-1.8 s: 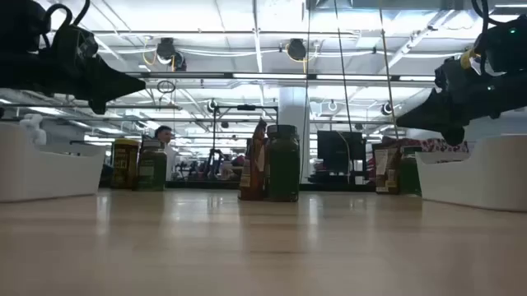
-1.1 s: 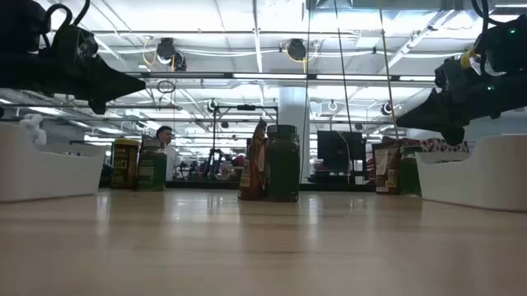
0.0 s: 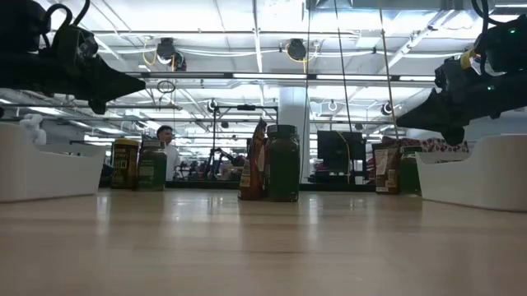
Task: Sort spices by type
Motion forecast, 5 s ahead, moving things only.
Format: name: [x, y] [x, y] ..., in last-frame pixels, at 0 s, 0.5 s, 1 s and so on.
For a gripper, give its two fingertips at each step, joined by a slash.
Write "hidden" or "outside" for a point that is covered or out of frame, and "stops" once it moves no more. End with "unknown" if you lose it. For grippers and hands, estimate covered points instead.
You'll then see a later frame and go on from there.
robot's left gripper: [146, 87]/[146, 86] [146, 87]/[146, 87] [146, 87]/[146, 87] [146, 81]/[146, 80] [145, 58]/[145, 57] [147, 25]/[147, 23] outside [187, 1]/[187, 0] [144, 71]/[145, 71] [134, 102]/[139, 103] [130, 120]/[136, 118]
robot's right gripper: [397, 123]/[397, 123] [397, 123]/[397, 123] [397, 123]/[397, 123] [393, 103]/[393, 103] [392, 48]/[392, 48] [378, 6]/[378, 6] outside outside outside [273, 5]/[272, 12] [274, 8]/[274, 15]

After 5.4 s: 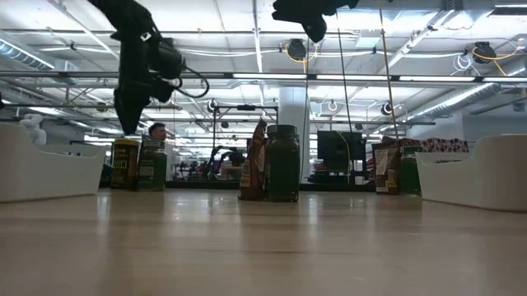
yellow-lidded spice jar: [124, 164] [124, 164] [124, 164] [124, 163] [118, 150] [100, 123] [82, 99] [70, 93] [68, 118] [74, 129] [79, 140]
robot's left gripper: [127, 136]/[132, 135] [124, 155]/[129, 155] [121, 160]/[126, 161] [120, 160]/[123, 161] [118, 149]/[121, 149] [97, 111]/[101, 108] [69, 85]/[71, 72] [63, 96]/[55, 83] [70, 118]/[58, 110] [79, 136]/[67, 133] [79, 138]/[68, 135]
robot's right gripper: [274, 8]/[274, 15] [274, 8]/[274, 15] [274, 13]/[274, 19] [274, 13]/[274, 20] [274, 13]/[274, 20] [274, 13]/[274, 19] [273, 12]/[273, 19] [274, 13]/[274, 19] [274, 14]/[274, 20] [274, 14]/[274, 20] [277, 20]/[277, 26]

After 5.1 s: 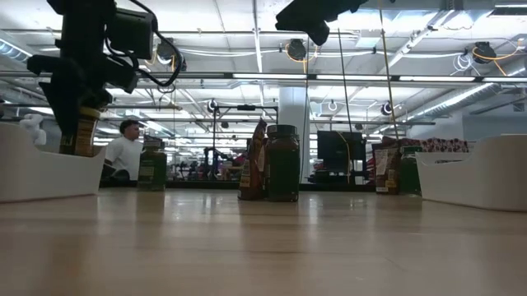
yellow-lidded spice jar: [80, 142] [74, 153] [71, 155] stops
robot's left gripper: [79, 138]/[67, 134] [80, 138]/[64, 133] [88, 122]/[72, 115] [143, 93]/[136, 83] [233, 85]/[235, 71] [292, 105]/[296, 97] [293, 119]/[297, 113] [293, 133]/[297, 128] [289, 152]/[292, 149] stops
robot's right gripper: [277, 20]/[277, 26] [277, 20]/[277, 26] [277, 20]/[277, 26] [277, 21]/[277, 27] [303, 54]/[303, 60] [336, 76]/[336, 82] [336, 77]/[336, 82] [334, 75]/[334, 81] [333, 74]/[333, 80] stops

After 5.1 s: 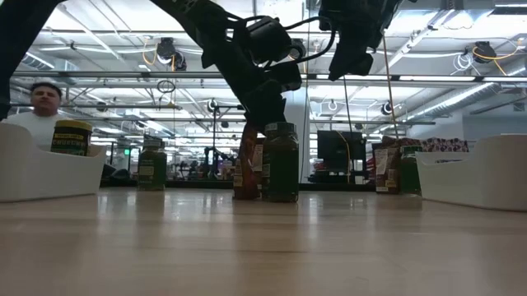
yellow-lidded spice jar: hidden hidden [263, 103] [217, 77] [154, 55] [95, 57] [72, 67] [61, 73] [56, 78] [52, 84] [40, 82]
robot's left gripper: [290, 151]/[292, 149] [289, 142]/[292, 139] [275, 97]/[279, 92] [224, 66]/[225, 57] [163, 47]/[164, 30] [115, 55]/[112, 34] [101, 65]/[92, 42] [93, 71]/[80, 50] [94, 81]/[75, 65] [87, 85]/[70, 70] [68, 81]/[55, 61]
robot's right gripper: [329, 73]/[329, 79] [328, 72]/[328, 78] [327, 75]/[327, 80] [313, 65]/[313, 71] [296, 49]/[295, 55] [284, 35]/[283, 40] [284, 36]/[284, 41] [284, 36]/[284, 41] [284, 37]/[284, 42] stops

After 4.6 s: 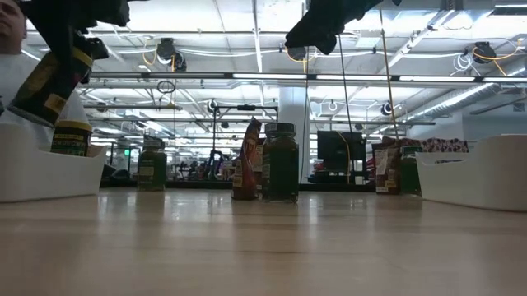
yellow-lidded spice jar: [51, 85] [37, 81] [32, 83] [30, 86] [26, 93] [23, 113] [32, 125] [36, 128] [38, 135] [41, 145] [43, 155]
robot's left gripper: [83, 83]/[68, 65] [68, 81]/[54, 61] [75, 81]/[59, 62] [49, 88]/[49, 78] [40, 89]/[57, 87] [25, 104]/[50, 108] [32, 112]/[59, 118] [35, 111]/[64, 117] [35, 113]/[63, 121] stops
robot's right gripper: [286, 40]/[286, 45] [286, 40]/[286, 44] [286, 40]/[286, 44] [286, 40]/[286, 44] [287, 40]/[286, 44] [292, 46]/[291, 50] [294, 49]/[293, 53] stops

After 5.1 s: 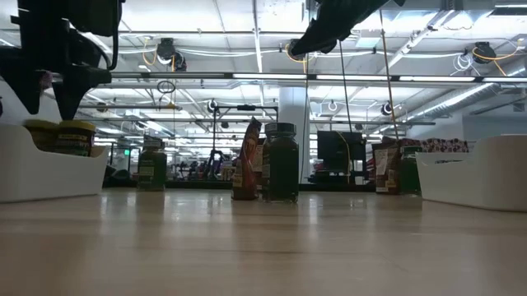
robot's left gripper: [32, 112]/[66, 123] [52, 101]/[84, 107] [121, 86]/[148, 80] [200, 99]/[218, 88] [245, 118]/[257, 112] [259, 140]/[269, 134] [263, 143]/[267, 142] [265, 153]/[268, 152] stops
robot's right gripper: [294, 50]/[293, 53] [294, 49]/[293, 53] [290, 47]/[289, 51] [295, 52]/[296, 58] [303, 52]/[304, 59] stops

